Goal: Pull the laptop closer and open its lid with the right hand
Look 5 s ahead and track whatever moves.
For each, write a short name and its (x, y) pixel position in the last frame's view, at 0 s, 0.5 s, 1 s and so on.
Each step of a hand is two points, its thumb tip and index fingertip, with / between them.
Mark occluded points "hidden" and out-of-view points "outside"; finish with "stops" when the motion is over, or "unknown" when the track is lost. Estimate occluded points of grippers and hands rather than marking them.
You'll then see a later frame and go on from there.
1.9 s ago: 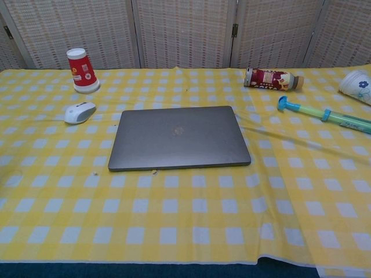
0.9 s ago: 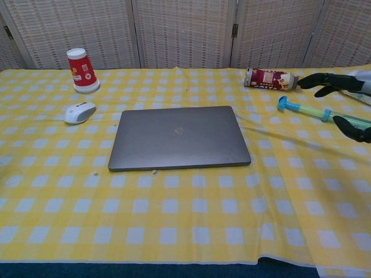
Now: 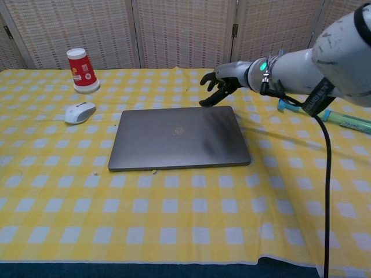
grey laptop: (179, 138) (179, 138) (179, 138) (177, 141) (172, 152) (165, 162) (164, 164) (163, 165) (161, 178) (161, 193) (161, 193)
right robot hand: (200, 103)/(201, 83) (192, 111)/(194, 92) (188, 115)/(191, 97) (186, 118)/(188, 101) (186, 122)/(186, 106) (181, 127)/(179, 109) (164, 130)/(162, 110) (150, 136)/(150, 116) (142, 145)/(140, 124) (139, 152)/(133, 129) (165, 156)/(145, 122)

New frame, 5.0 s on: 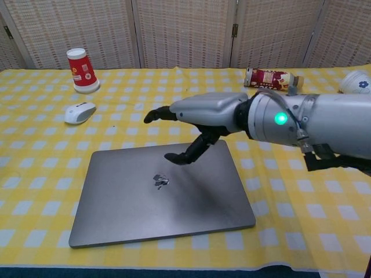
grey laptop: (161, 193) (161, 193) (161, 193) (161, 193) (161, 193) (159, 187) (157, 182) (155, 173) (153, 164) (152, 157) (151, 155)
left robot hand: outside outside outside outside outside outside outside outside outside (0, 190)/(35, 155) (28, 195)/(64, 165)
right robot hand: (165, 156)/(145, 122) (214, 207)/(166, 168) (195, 237)/(145, 194) (170, 247)/(122, 203) (166, 241)/(122, 198) (162, 233)/(118, 190) (157, 225)/(114, 182) (151, 209)/(111, 172) (145, 181)/(108, 148) (139, 161)/(103, 128) (136, 155)/(101, 122)

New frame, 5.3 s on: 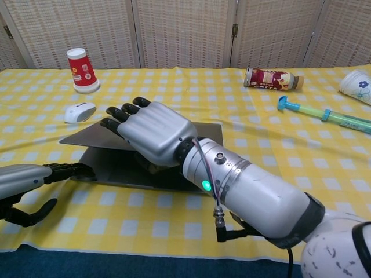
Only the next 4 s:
grey laptop: (151, 155) (152, 152) (151, 149) (152, 134) (153, 116) (155, 111) stops
left robot hand: (56, 200)/(94, 175) (63, 201)/(101, 179) (65, 199)/(103, 178) (65, 200)/(103, 178) (64, 200)/(102, 178) (65, 200)/(103, 178) (63, 192)/(102, 170) (44, 159)/(83, 134) (19, 127)/(56, 101)
right robot hand: (136, 156)/(101, 123) (136, 153)/(102, 121) (145, 142)/(113, 109) (159, 104)/(133, 73) (174, 58)/(155, 32) (191, 45)/(176, 16) (197, 32)/(185, 5) (228, 29)/(210, 0) (282, 37)/(256, 1)

